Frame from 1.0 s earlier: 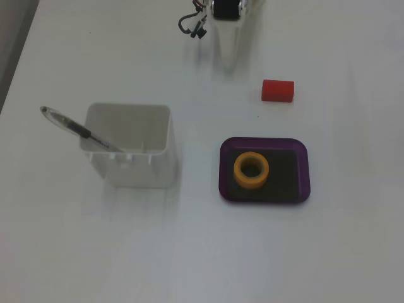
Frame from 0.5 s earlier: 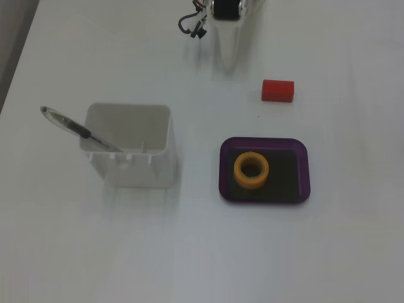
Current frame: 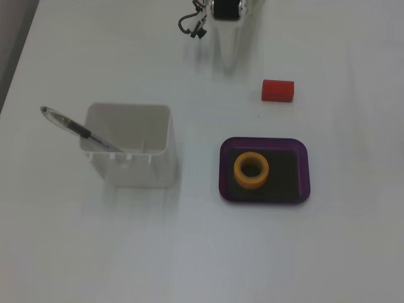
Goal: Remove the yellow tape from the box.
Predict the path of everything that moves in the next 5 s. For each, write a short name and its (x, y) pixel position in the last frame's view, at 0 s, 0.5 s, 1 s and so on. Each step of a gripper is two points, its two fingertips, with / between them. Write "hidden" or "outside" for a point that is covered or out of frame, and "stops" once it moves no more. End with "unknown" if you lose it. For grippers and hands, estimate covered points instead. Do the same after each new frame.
yellow tape roll: (251, 170) (251, 170) (251, 170) (251, 170) (251, 170) (252, 170) (257, 161) (256, 142) (226, 96) (218, 83) (235, 85)
gripper: (231, 66)/(231, 66) (230, 56)/(230, 57) (222, 43)/(224, 43) (248, 84)/(253, 94) (253, 132)/(259, 143) (252, 151)/(257, 163) (252, 151)/(252, 152) (259, 139)/(259, 139) (229, 88)/(229, 89) (218, 78)/(218, 78) (227, 79)/(227, 79)

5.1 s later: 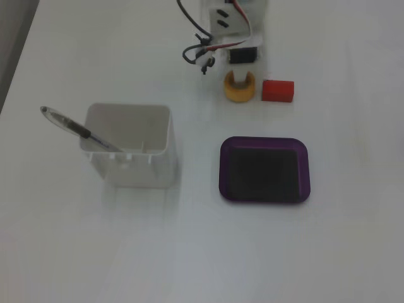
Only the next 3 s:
gripper: (238, 79)/(238, 79) (233, 78)/(234, 86) (214, 43)/(213, 49) (218, 47)/(217, 50) (219, 64)/(219, 68) stops

